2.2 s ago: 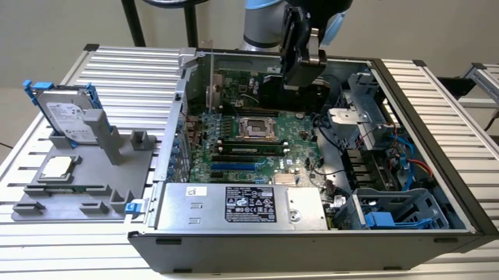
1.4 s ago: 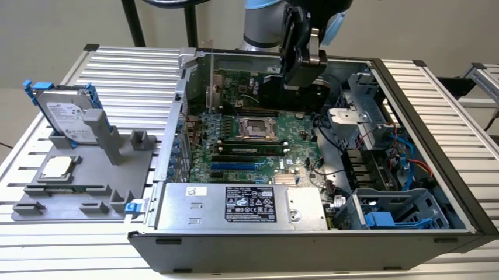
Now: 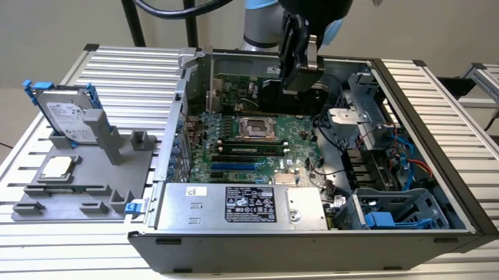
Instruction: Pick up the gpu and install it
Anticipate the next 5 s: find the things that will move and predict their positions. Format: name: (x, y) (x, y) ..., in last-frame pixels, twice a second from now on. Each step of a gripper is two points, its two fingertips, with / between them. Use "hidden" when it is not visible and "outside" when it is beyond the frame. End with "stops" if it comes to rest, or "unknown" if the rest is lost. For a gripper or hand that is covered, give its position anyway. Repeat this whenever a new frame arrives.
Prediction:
graphics card with black cooler: (267, 93) (266, 94) (266, 95) (265, 96) (265, 98) (264, 99) (264, 101) (263, 103) stops
black robot gripper: (290, 93)/(291, 85) (289, 94)/(290, 86) (288, 95)/(289, 88) (287, 97)/(289, 89) (286, 98)/(288, 90) (286, 100)/(287, 92) (285, 102)/(287, 94) (284, 104)/(286, 96) stops

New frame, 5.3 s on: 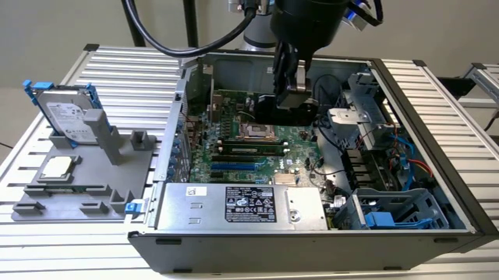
graphics card with black cooler: (262, 107) (262, 107) (262, 108) (262, 109) (262, 110) (261, 112) (261, 113) (261, 114) stops
black robot gripper: (283, 108)/(285, 100) (283, 109)/(284, 101) (283, 110)/(284, 102) (283, 111)/(283, 103) (282, 113)/(283, 104) (282, 114)/(283, 105) (281, 115)/(282, 107) (281, 116)/(282, 108) stops

